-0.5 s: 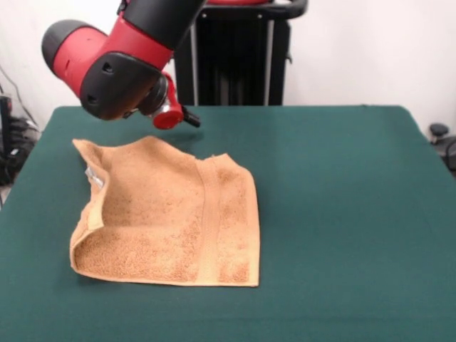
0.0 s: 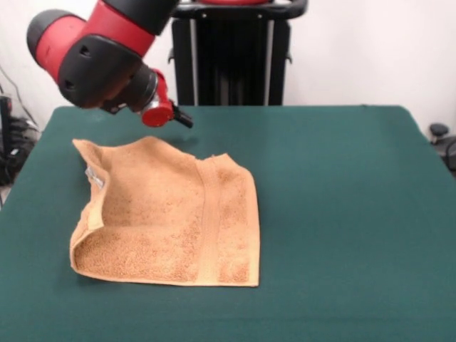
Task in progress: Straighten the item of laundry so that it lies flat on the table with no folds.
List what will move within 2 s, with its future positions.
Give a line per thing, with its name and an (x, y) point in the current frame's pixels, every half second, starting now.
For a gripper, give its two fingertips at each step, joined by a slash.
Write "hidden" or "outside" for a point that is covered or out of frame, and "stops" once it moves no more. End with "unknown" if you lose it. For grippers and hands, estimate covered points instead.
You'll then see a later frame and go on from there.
gripper: (192, 120)/(192, 120) (185, 124)/(185, 124) (180, 126)/(180, 126) (188, 132)/(188, 132) (196, 138)/(196, 138)

